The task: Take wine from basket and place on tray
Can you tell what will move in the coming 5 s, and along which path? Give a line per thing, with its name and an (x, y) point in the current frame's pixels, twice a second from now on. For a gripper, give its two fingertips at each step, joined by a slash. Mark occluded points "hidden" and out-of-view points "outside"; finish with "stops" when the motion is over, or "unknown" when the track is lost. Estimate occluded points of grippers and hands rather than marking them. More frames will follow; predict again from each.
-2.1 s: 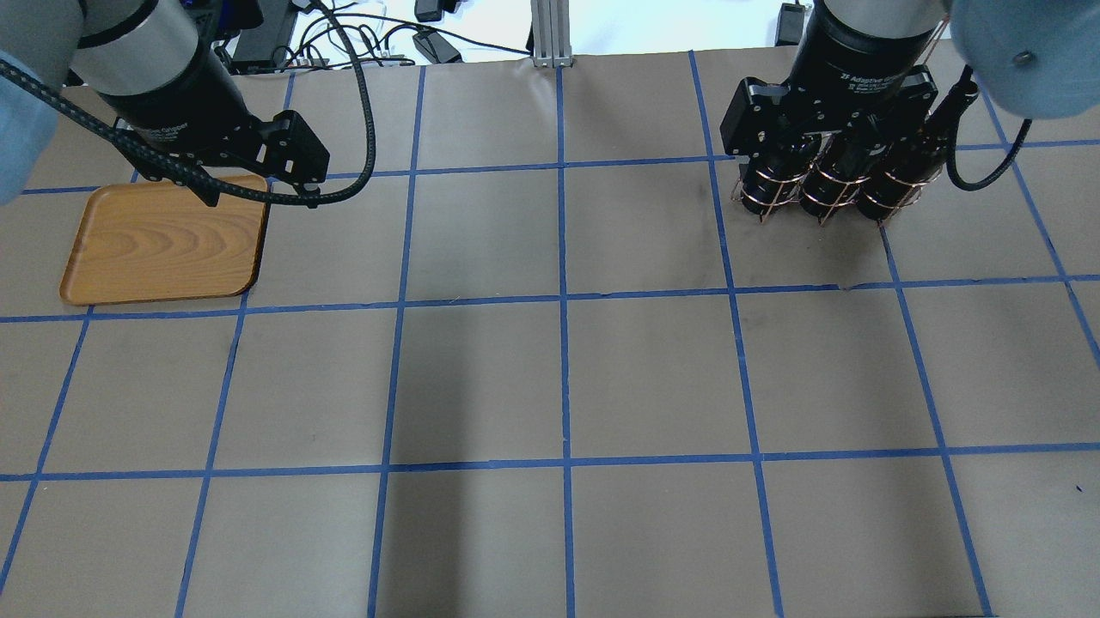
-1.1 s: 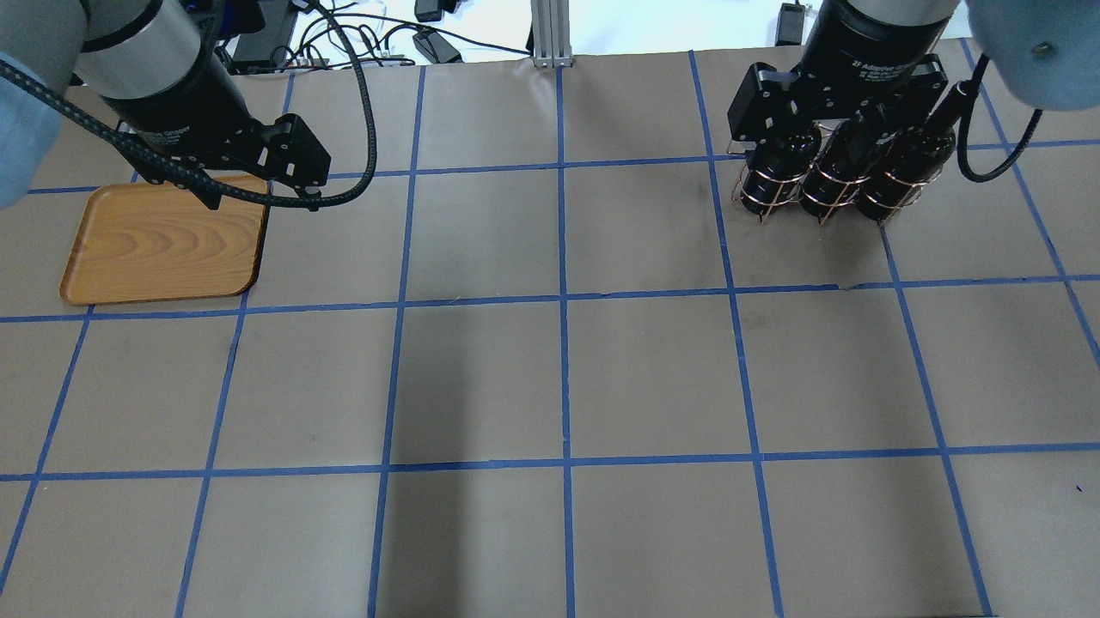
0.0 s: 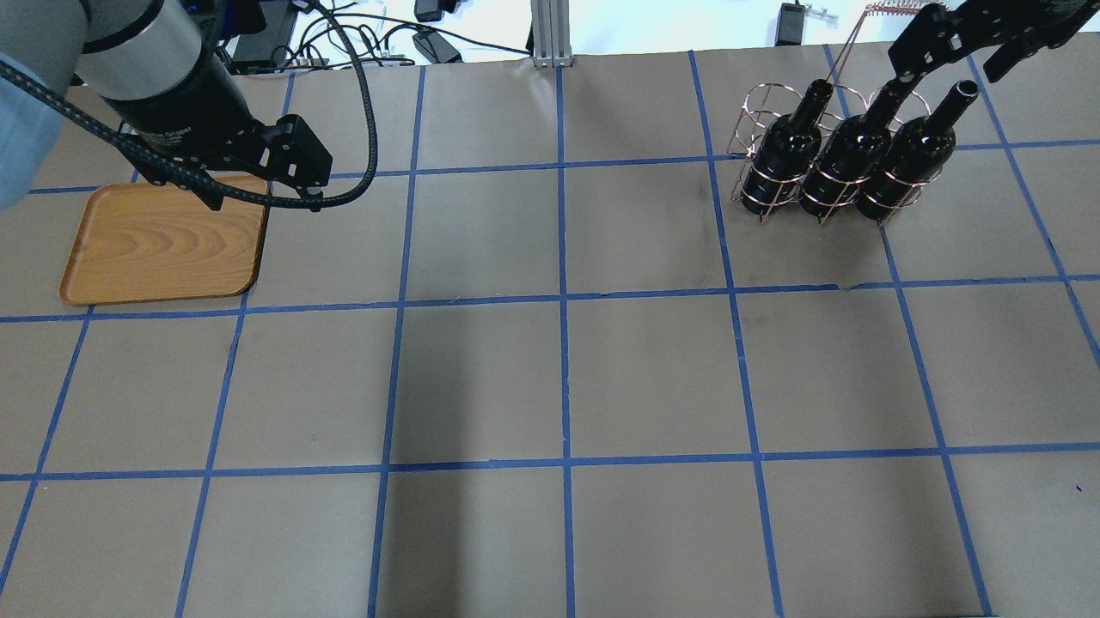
dark wine bottle: (849, 156) (849, 156) (849, 156) (849, 156) (849, 156) (851, 154) (862, 137) (889, 130) (883, 149) (790, 186) (654, 246)
robot's right gripper: (902, 89)/(990, 75) (885, 95)/(959, 82) (867, 104)/(929, 94) (867, 104)/(914, 97) (868, 103)/(910, 98) (879, 103)/(904, 100) (893, 76)/(920, 72) (927, 51)/(958, 46) (947, 65)/(982, 59) (804, 98)/(841, 97) (611, 165)/(644, 167)

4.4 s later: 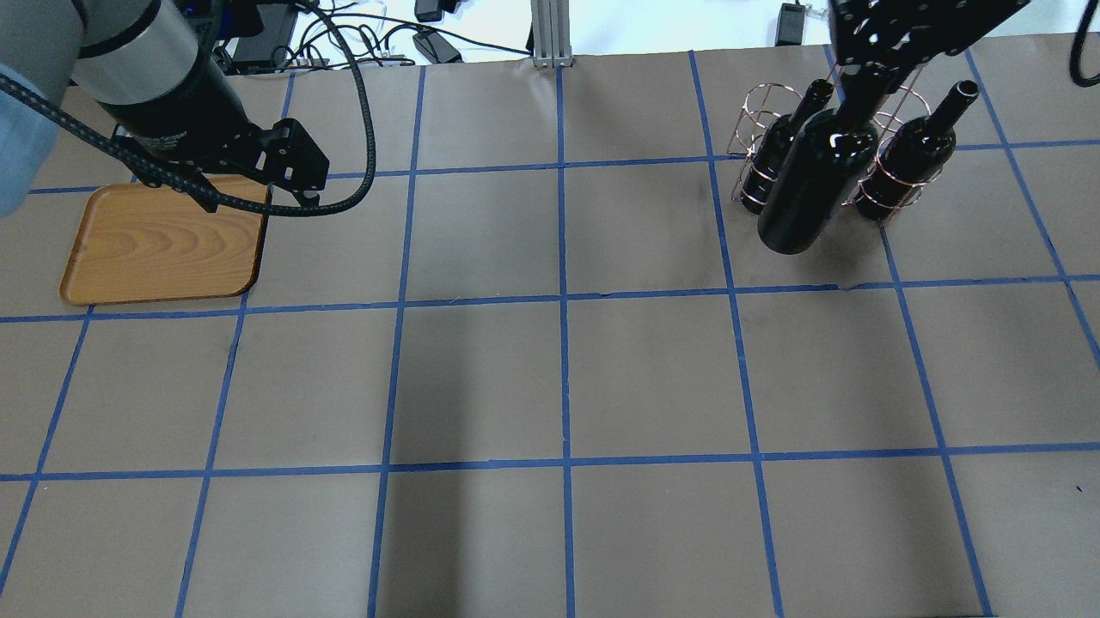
dark wine bottle: (818, 173) (682, 234) (546, 294) (502, 321) (493, 335) (483, 348) stops
robot's left gripper: (219, 204)/(311, 206) (218, 203)/(309, 206) (211, 199)/(303, 204) (188, 193)/(279, 203) (181, 195)/(272, 206) (180, 196)/(272, 207) (190, 203)/(282, 209) (263, 223)/(355, 217) (377, 278)/(463, 273) (412, 304)/(493, 301) (431, 314)/(487, 312)
robot's right gripper: (845, 89)/(882, 86) (651, 146)/(685, 148) (503, 232)/(534, 235) (466, 291)/(494, 293) (461, 304)/(489, 306) (440, 285)/(509, 291) (504, 204)/(589, 206) (682, 142)/(769, 135) (778, 134)/(870, 126) (775, 152)/(867, 144) (764, 158)/(854, 151)

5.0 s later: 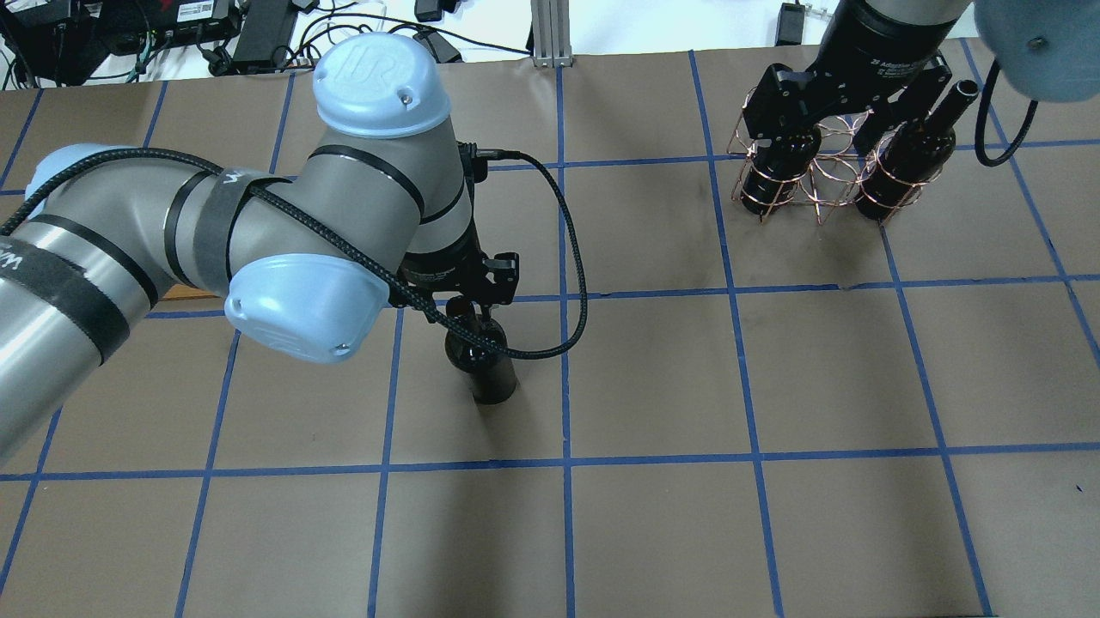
dark wine bottle: (479, 354) (479, 352) (479, 351) (475, 342) (443, 319) (377, 284) (291, 252) (220, 240) (159, 203) (156, 193) (165, 194)
robot's left gripper: (431, 313)/(487, 311) (444, 318)/(483, 316) (454, 320)/(481, 319) (446, 310)/(474, 309) (413, 281)/(442, 280) (337, 237)/(367, 237) (234, 203)/(263, 203) (151, 191)/(179, 191) (85, 152)/(111, 153) (83, 145)/(107, 146) (94, 149)/(117, 150)

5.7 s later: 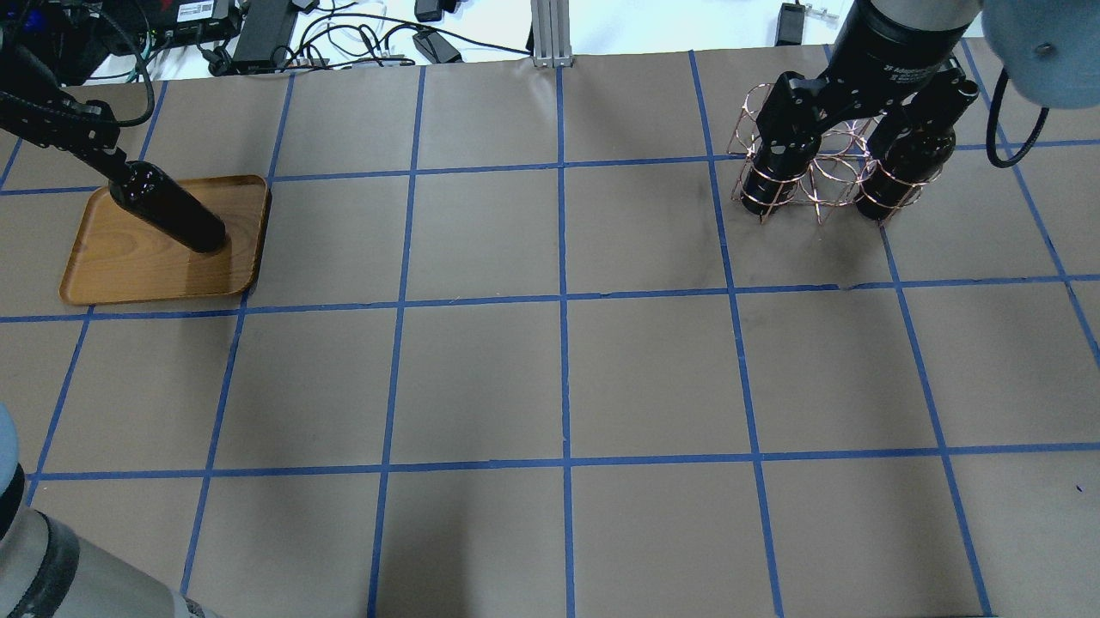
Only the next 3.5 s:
robot's left gripper: (92, 159)/(115, 160) (90, 163)/(115, 164) (69, 156)/(118, 157) (44, 143)/(107, 143) (152, 133)/(226, 130) (235, 175)/(314, 175) (248, 190)/(335, 191) (239, 187)/(331, 189)

